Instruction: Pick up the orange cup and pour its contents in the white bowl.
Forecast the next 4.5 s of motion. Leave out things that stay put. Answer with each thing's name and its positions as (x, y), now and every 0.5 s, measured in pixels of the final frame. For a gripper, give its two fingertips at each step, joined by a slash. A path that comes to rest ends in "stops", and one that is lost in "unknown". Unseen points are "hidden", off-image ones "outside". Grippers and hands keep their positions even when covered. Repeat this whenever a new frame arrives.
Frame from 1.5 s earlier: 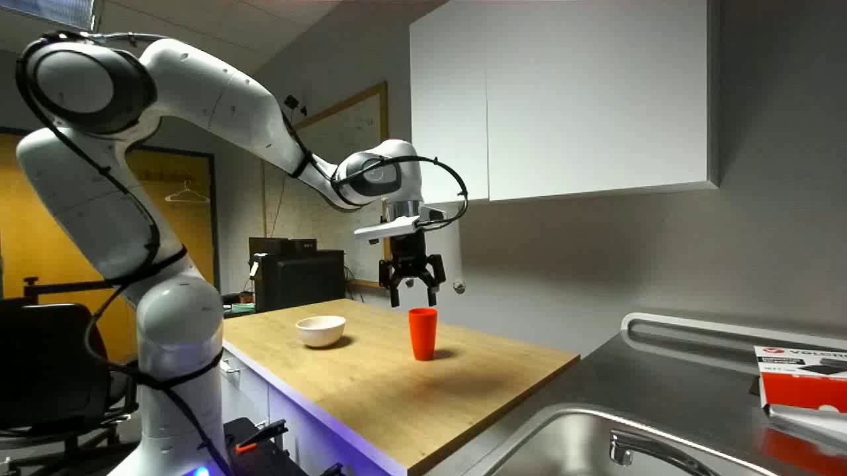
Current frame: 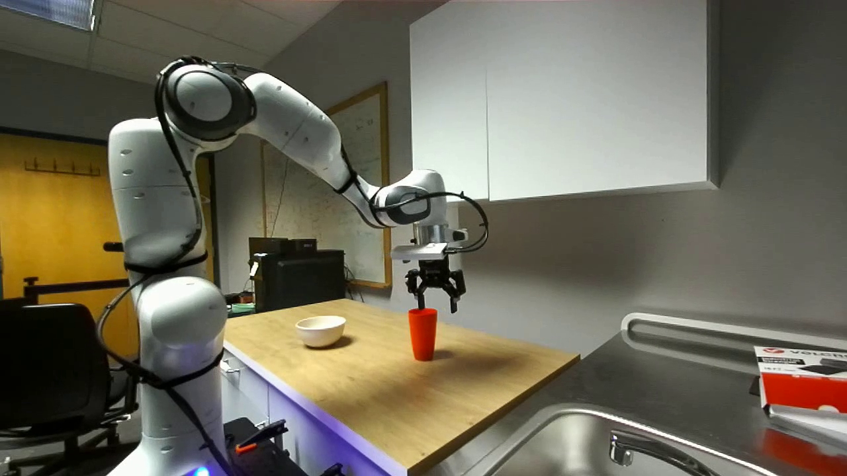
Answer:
orange cup: (423, 333) (423, 333) (428, 333) (435, 332) (422, 324) (397, 312) (375, 311) (361, 314) (357, 309) (355, 300)
black two-finger gripper: (421, 311)/(454, 313) (430, 314)/(461, 320) (435, 317)/(457, 323) (439, 319)/(451, 326) (427, 312)/(435, 318) (400, 300)/(408, 304) (376, 301)/(385, 304) (360, 302)/(368, 302) (351, 298)/(358, 296) (346, 291)/(353, 288)

